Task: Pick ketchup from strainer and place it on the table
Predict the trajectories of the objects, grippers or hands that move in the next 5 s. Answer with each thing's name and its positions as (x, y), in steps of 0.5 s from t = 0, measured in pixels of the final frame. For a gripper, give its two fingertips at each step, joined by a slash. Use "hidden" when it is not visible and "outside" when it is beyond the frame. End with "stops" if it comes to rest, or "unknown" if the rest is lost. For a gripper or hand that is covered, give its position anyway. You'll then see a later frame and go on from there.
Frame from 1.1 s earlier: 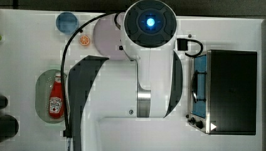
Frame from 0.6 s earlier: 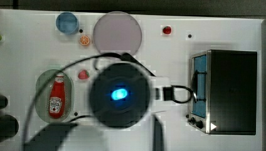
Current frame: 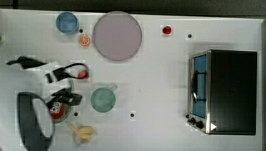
red ketchup bottle: (57, 96) (57, 96) (57, 96) (58, 95) (59, 95) (54, 91) (44, 85) (35, 80) hidden hidden hidden
gripper: (76, 97)/(51, 89) (49, 104)/(24, 102) (49, 104)/(27, 104) (61, 112)/(42, 110) (66, 107)/(48, 105) (63, 104)/(50, 103) (58, 108)/(45, 106) (35, 101)/(19, 97) (50, 77)/(33, 70) (110, 58)/(96, 51) (156, 60)/(142, 52)

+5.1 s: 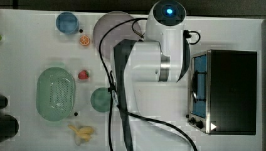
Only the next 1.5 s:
gripper: (159, 64)/(146, 56) (152, 77)/(139, 70) (143, 84)/(132, 79) (149, 84)/(134, 76)

